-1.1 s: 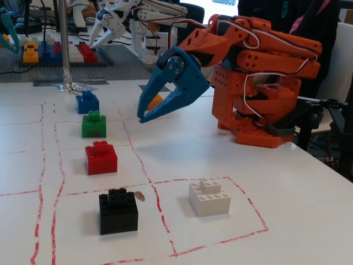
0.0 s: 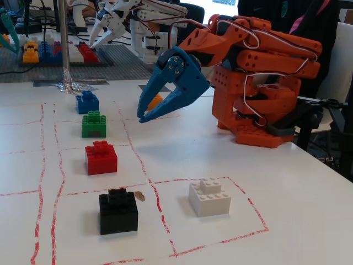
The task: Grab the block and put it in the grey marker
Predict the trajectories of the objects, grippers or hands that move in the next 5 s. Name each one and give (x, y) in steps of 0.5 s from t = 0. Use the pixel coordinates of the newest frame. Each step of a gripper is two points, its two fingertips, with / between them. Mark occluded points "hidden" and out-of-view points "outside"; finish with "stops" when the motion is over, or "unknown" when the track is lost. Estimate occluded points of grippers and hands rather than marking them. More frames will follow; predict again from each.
green toy block: (94, 125) (94, 125) (94, 125) (94, 125) (94, 125) (94, 125) (94, 125) (95, 123) (99, 119) (118, 79) (130, 71)
gripper: (145, 122)/(145, 122) (145, 122)/(145, 122) (159, 127)/(159, 127) (144, 103)/(143, 101) (125, 108)/(124, 107) (116, 108)/(112, 99) (118, 117)/(113, 104) (117, 134)/(113, 122) (117, 126)/(114, 117) (135, 94)/(128, 87) (151, 83)/(146, 78)

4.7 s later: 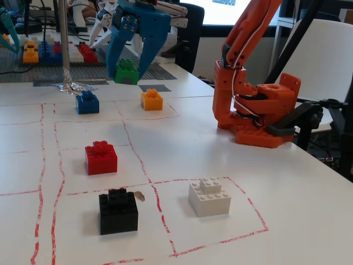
green toy block: (126, 73) (133, 69) (140, 67) (150, 70) (155, 74) (156, 79) (157, 83) stops
gripper: (140, 84)/(134, 77) (147, 79)/(143, 73) (152, 81)/(149, 75) (162, 79)/(158, 73) (166, 85)/(162, 79) (170, 93)/(164, 85) (163, 70)/(159, 61) (157, 70)/(154, 65) (138, 82)/(138, 82) (144, 104)/(144, 104) (151, 126)/(151, 126)

